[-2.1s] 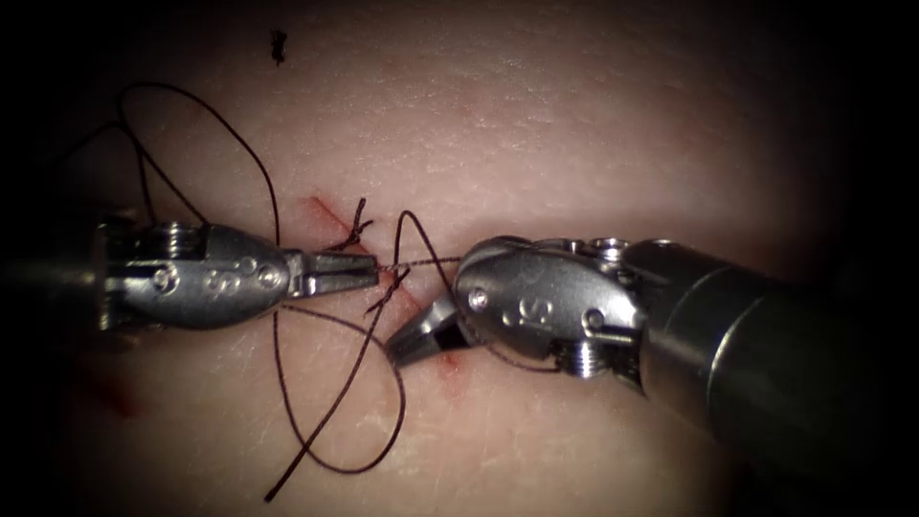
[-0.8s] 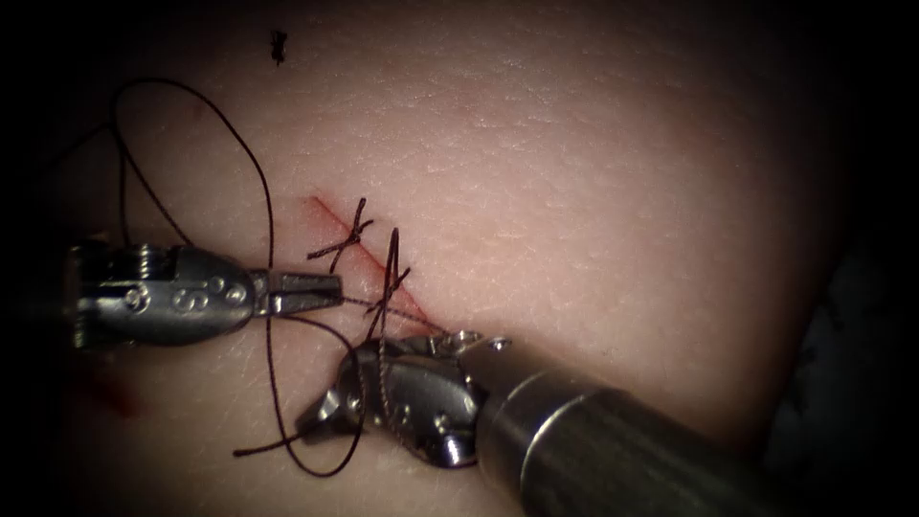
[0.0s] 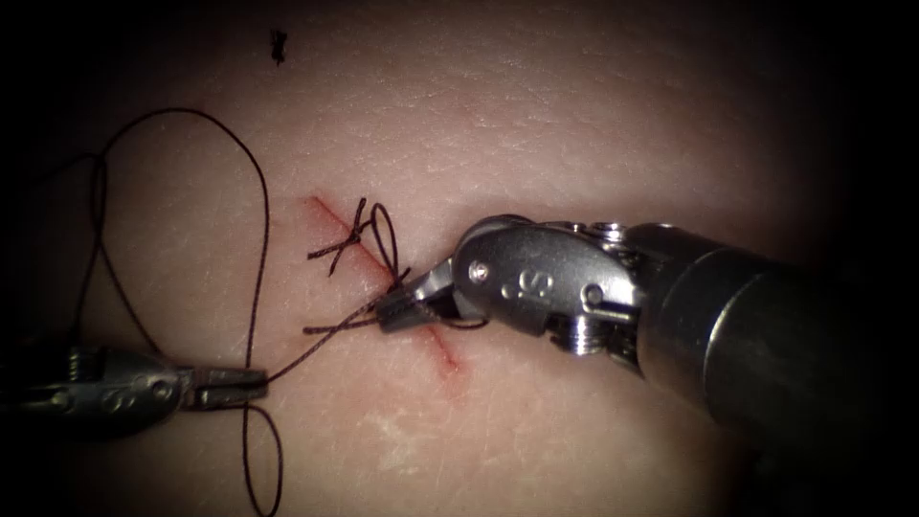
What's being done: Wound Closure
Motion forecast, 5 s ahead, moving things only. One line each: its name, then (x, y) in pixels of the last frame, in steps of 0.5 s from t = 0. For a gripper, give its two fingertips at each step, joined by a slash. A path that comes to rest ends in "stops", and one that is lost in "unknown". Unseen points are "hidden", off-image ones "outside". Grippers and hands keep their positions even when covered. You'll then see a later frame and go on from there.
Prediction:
black suture thread: (247, 287) (237, 299) (252, 330) (267, 352) (276, 352) (284, 352) (285, 351) (293, 340) (294, 329) (295, 318) (300, 308)
left gripper: (267, 376)/(267, 391) (161, 470)/(161, 483) outside outside outside outside outside outside outside outside (134, 230)/(134, 254)
right gripper: (378, 312)/(385, 327) (408, 276)/(415, 292) (431, 246)/(435, 262) (440, 227)/(441, 243) (448, 202)/(447, 217) (455, 182)/(451, 197) (474, 167)/(461, 196) (549, 122)/(503, 208) (469, 162)/(441, 226) (342, 158)/(336, 177) (271, 203)/(267, 223)

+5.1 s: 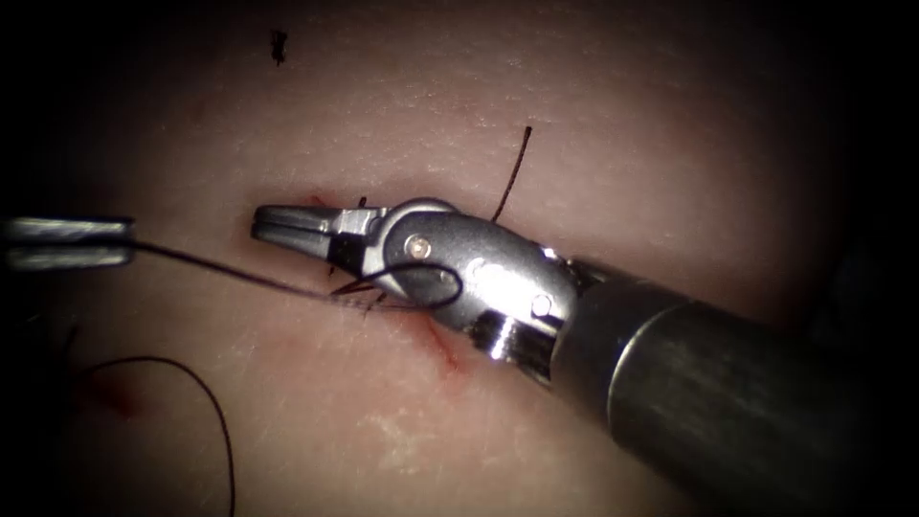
black suture thread: (302, 306) (299, 319) (299, 316) (307, 314) (324, 310) (341, 305) (330, 307) (327, 307) (323, 306) (315, 300) (294, 289)
left gripper: (134, 230)/(134, 254) (293, 185)/(293, 205) (349, 177)/(349, 197) (351, 220)/(351, 237) (367, 266)/(367, 282) (391, 296)/(391, 313) (425, 274)/(425, 293) (455, 265)/(455, 284) (458, 264)/(458, 283) (434, 255)/(434, 274) (345, 218)/(345, 236)
right gripper: (257, 213)/(253, 233) (240, 279)/(238, 300) (228, 314)/(227, 337) (269, 218)/(261, 240) (357, 156)/(326, 189) (449, 125)/(387, 173) (533, 155)/(457, 191) (552, 154)/(478, 175) (517, 165)/(460, 180) (475, 159)/(465, 166) (447, 177)/(437, 187)

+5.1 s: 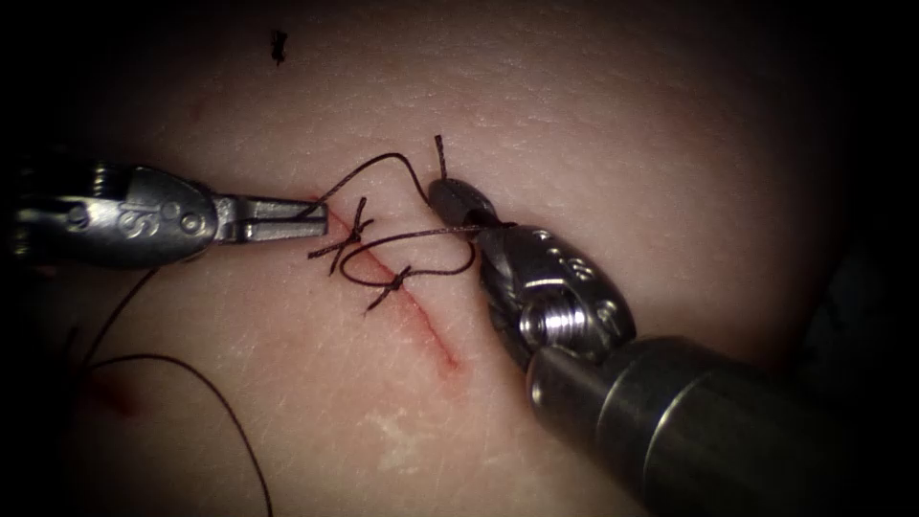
black suture thread: (290, 287) (270, 254) (313, 204) (345, 230) (340, 233) (336, 236) (331, 237) (327, 237) (321, 240) (326, 236) (317, 231)
left gripper: (327, 211)/(327, 228) (365, 89)/(363, 106) outside outside outside outside outside outside outside outside outside
right gripper: (441, 181)/(431, 191) (405, 215)/(393, 224) (383, 271)/(370, 280) (366, 322)/(353, 330) (347, 348)/(333, 357) (327, 375)/(313, 384) (331, 395)/(317, 404) (342, 414)/(327, 422) (327, 428)/(278, 468) (403, 363)/(322, 433) (463, 292)/(385, 360)

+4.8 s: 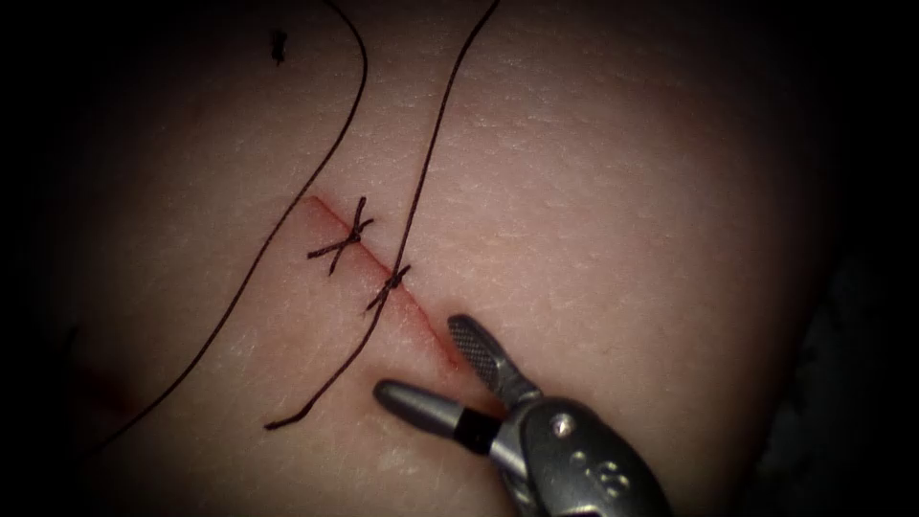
black suture thread: (323, 233) (309, 230) (296, 230) (272, 239) (250, 248) (238, 256) (239, 271) (241, 283) (234, 276) (330, 362) (329, 367)
right gripper: (457, 317)/(376, 389) (472, 253)/(399, 317) (452, 223)/(386, 281) (414, 199)/(350, 262) (376, 177)/(315, 245) (341, 167)/(282, 236) (330, 174)/(300, 209) (401, 191)/(333, 266) (648, 248)/(570, 329) (790, 210)/(717, 300) (717, 177)/(644, 275)

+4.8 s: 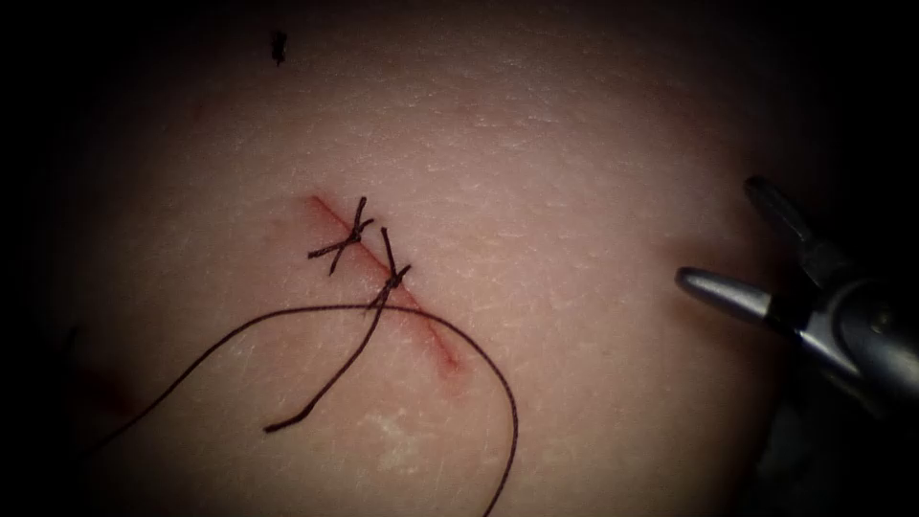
black suture thread: (330, 365) (327, 371) (284, 388) (293, 388) (299, 388) (299, 388) (283, 396) (271, 402) stops
left gripper: outside outside outside outside outside outside outside outside outside (260, 372)/(304, 484) (274, 392)/(307, 474)
right gripper: (751, 180)/(678, 277) (665, 174)/(593, 273) (609, 207)/(559, 290) (570, 236)/(529, 306) (494, 303)/(472, 343) (396, 364)/(389, 380) (326, 426)/(319, 442) outside outside outside outside

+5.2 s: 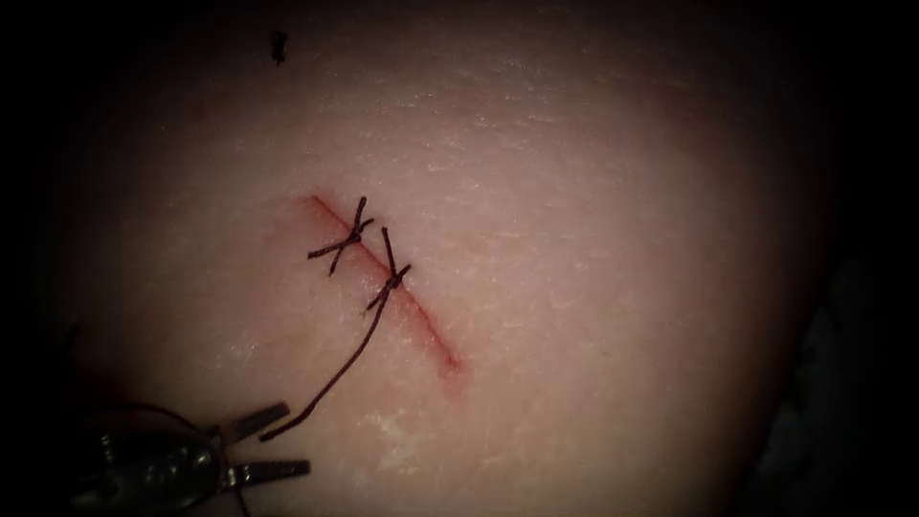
black suture thread: (266, 402) (268, 402) (269, 395) (282, 395) (284, 393) (282, 393) (284, 393) (285, 395) (285, 397) (277, 399) (261, 402)
left gripper: (286, 408)/(309, 467) (296, 417)/(304, 436) (281, 385)/(286, 401) (280, 365)/(285, 382) (276, 363)/(282, 382) (278, 357)/(284, 376) (291, 362)/(297, 381) (291, 370)/(297, 388) (290, 380)/(298, 399) (278, 348)/(285, 368) (243, 198)/(249, 217)
right gripper: outside outside outside (361, 392)/(333, 496) (367, 294)/(344, 392) (311, 264)/(298, 349) (302, 255)/(290, 338) (305, 248)/(292, 332) (293, 254)/(283, 320) (316, 283)/(304, 315) (440, 307)/(407, 398)

